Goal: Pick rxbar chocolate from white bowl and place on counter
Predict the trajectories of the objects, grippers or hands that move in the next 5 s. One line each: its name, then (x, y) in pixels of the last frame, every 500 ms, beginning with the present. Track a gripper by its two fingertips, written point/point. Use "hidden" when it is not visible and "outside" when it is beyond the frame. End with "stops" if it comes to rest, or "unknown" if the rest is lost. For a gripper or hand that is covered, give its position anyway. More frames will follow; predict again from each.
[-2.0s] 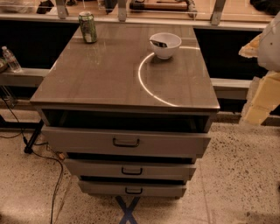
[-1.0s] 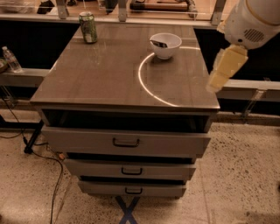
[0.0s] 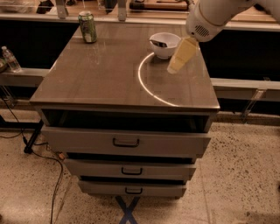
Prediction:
white bowl: (165, 45) (165, 45) (165, 45) (165, 45) (165, 45) (165, 45) (165, 45) (160, 46) (160, 45) (157, 45) (156, 46)
robot gripper with yellow fingers: (171, 72)/(187, 21) (162, 69)/(179, 28) (154, 65)/(171, 30) (154, 63)/(173, 29) (154, 61)/(174, 29) (150, 59)/(165, 33) (145, 53)/(151, 39) (146, 46)/(149, 42) (144, 41)/(147, 38) (144, 38)/(146, 35) (145, 38)/(147, 35)

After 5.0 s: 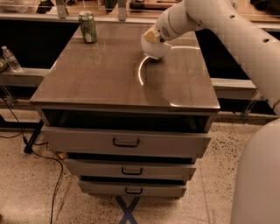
white bowl: (156, 46) (155, 47) (155, 49) (153, 52) (147, 54) stops
black rxbar chocolate bar: (160, 42) (161, 42) (162, 43) (159, 47) (154, 52) (151, 54) stops
robot gripper with yellow fingers: (145, 38)/(147, 35) (146, 38)/(148, 35) (146, 39)/(148, 35) (144, 41)/(147, 37) (139, 46)/(143, 38) (134, 53)/(147, 32) (132, 59)/(152, 29) (145, 64)/(166, 29) (155, 68)/(175, 30) (160, 69)/(180, 31) (154, 68)/(173, 31)

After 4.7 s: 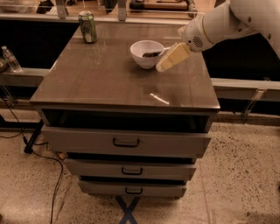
white bowl: (147, 54) (147, 54) (147, 54) (147, 54) (147, 54) (142, 52) (136, 50) (132, 49) (129, 51) (127, 54) (126, 55)
black rxbar chocolate bar: (151, 54) (151, 54) (151, 54) (151, 54) (151, 54) (147, 51) (143, 48) (140, 46) (137, 49) (135, 52) (135, 53)
robot gripper with yellow fingers: (159, 68)/(179, 31) (151, 68)/(170, 31) (143, 66)/(160, 34) (137, 63)/(151, 39) (130, 60)/(142, 44) (128, 54)/(136, 43) (126, 48)/(130, 41) (124, 44)/(126, 40) (125, 49)/(128, 42) (127, 56)/(135, 40) (129, 65)/(147, 29)

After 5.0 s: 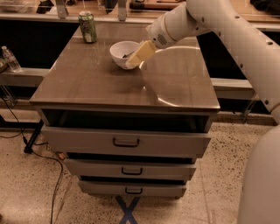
black rxbar chocolate bar: (135, 53) (135, 53) (135, 53) (135, 53) (135, 53) (135, 53) (134, 53) (135, 52) (136, 50) (139, 46) (147, 36)
robot gripper with yellow fingers: (129, 65)/(147, 29) (136, 67)/(153, 30) (133, 67)/(150, 30) (133, 65)/(150, 30) (134, 64)/(149, 32) (134, 62)/(147, 36) (133, 61)/(141, 42) (137, 51)/(139, 43) (139, 45)/(141, 40) (141, 38)/(144, 34) (150, 25)/(152, 21)

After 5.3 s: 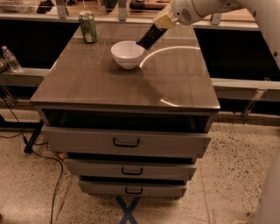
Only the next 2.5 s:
black rxbar chocolate bar: (152, 35) (164, 37) (168, 48) (167, 60) (164, 67) (161, 75)
robot gripper with yellow fingers: (155, 24)/(157, 20) (167, 24)/(169, 20) (171, 36)/(172, 32) (170, 50)/(174, 42) (169, 60)/(181, 42) (168, 71)/(188, 42)

